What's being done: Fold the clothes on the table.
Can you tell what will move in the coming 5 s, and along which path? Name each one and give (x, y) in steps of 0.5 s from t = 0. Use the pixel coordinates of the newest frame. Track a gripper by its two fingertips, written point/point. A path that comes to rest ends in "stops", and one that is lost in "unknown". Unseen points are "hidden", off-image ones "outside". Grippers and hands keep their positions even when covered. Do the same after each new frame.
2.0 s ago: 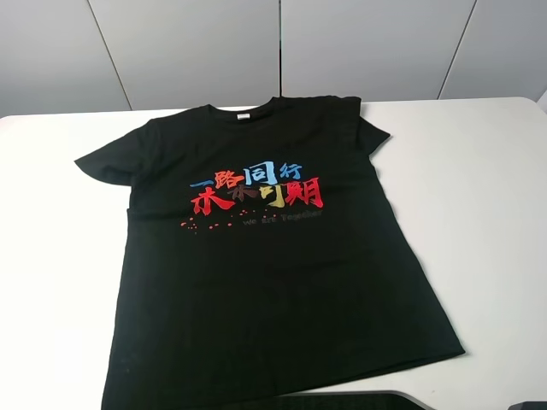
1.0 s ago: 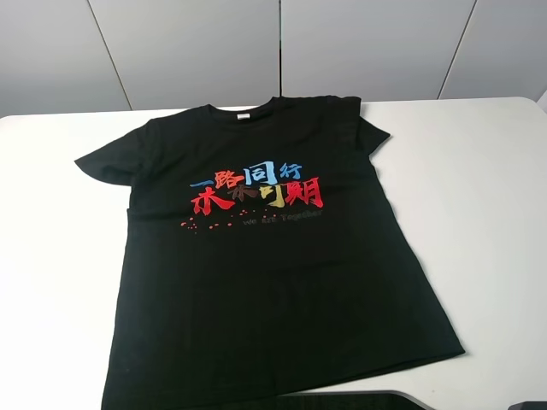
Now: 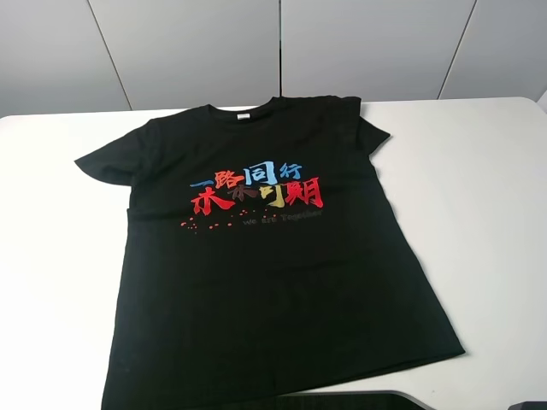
left gripper: outside outside outside (77, 172)/(41, 143) (123, 214)/(91, 206) (126, 224)/(104, 223) (128, 227)/(108, 227) (131, 230)/(111, 230) (133, 236)/(114, 236) stops
right gripper: outside outside outside (417, 133)/(461, 122) (402, 183)/(433, 171) (389, 192)/(415, 184) (370, 198)/(396, 192) (360, 203)/(386, 197) (362, 205)/(389, 199) stops

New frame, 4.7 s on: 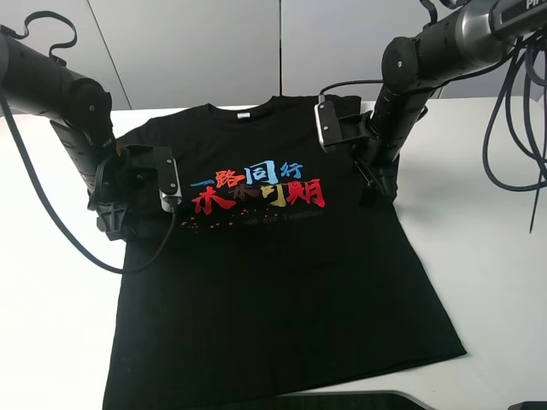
black printed T-shirt: (262, 249) (262, 249) (262, 249) (262, 249) (262, 249) (262, 248) (263, 246) (263, 241) (264, 202) (262, 77) (256, 92)
left gripper: (134, 238)/(115, 238) (134, 232)/(115, 235) (141, 231)/(122, 234) (147, 229)/(127, 233) (143, 235)/(127, 239) (136, 238)/(127, 240) (133, 238)/(129, 239) (137, 236)/(132, 237) (138, 180)/(132, 181) (138, 45)/(132, 46) (147, 59)/(141, 60)
right gripper: (364, 205)/(391, 200) (364, 205)/(391, 200) (364, 205)/(391, 200) (365, 205)/(391, 201) (365, 205)/(391, 201) (373, 204)/(391, 201) (385, 202)/(391, 200) (383, 199)/(389, 198) (383, 156)/(389, 155) (383, 27)/(390, 27) (367, 41)/(374, 41)

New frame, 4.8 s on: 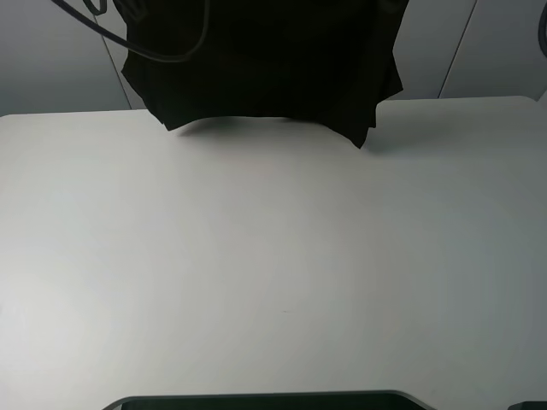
black printed T-shirt: (261, 47) (250, 141) (252, 179) (247, 198) (240, 186) (237, 170) stops
left gripper: (144, 19)/(138, 20) (151, 102)/(144, 103) (121, 194)/(114, 194) (98, 234)/(91, 235) (107, 196)/(100, 196) (124, 170)/(117, 171) (132, 194)/(125, 195) (142, 196)/(132, 197) (141, 161)/(124, 159) (135, 143)/(113, 142) (132, 152)/(107, 152)
right gripper: (385, 11)/(392, 10) (348, 73)/(354, 75) (366, 170)/(373, 172) (371, 208)/(378, 210) (360, 170)/(366, 172) (352, 154)/(358, 156) (345, 165)/(351, 167) (330, 163)/(344, 168) (330, 128)/(349, 132) (346, 120)/(381, 119) (361, 141)/(390, 169)

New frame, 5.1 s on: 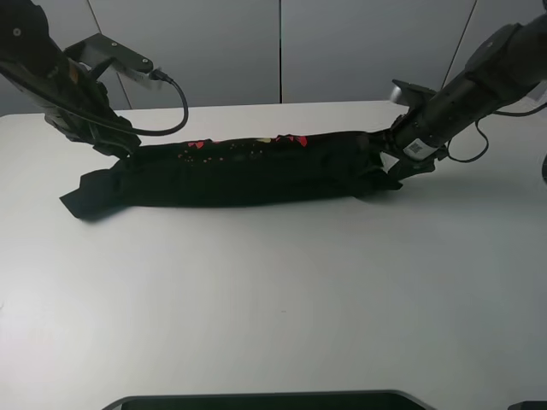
black printed T-shirt: (237, 173) (237, 174) (246, 177) (255, 180) (323, 174) (406, 151) (413, 146) (385, 163) (360, 176) (342, 182) (336, 183)
right gripper: (363, 143)/(391, 178) (349, 140)/(379, 174) (357, 146)/(377, 170) (365, 153)/(374, 165) (420, 131)/(424, 138) outside outside (373, 154)/(378, 157) (353, 165)/(358, 169) (312, 173)/(318, 178) (276, 178)/(285, 185)

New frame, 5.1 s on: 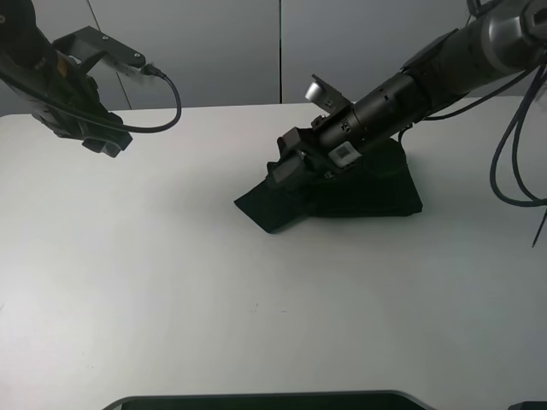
right gripper: (269, 180)/(279, 188) (254, 176)/(268, 185) (303, 133)/(312, 155) (287, 132)/(296, 154) (271, 130)/(280, 153) (257, 118)/(265, 131) outside outside outside outside outside

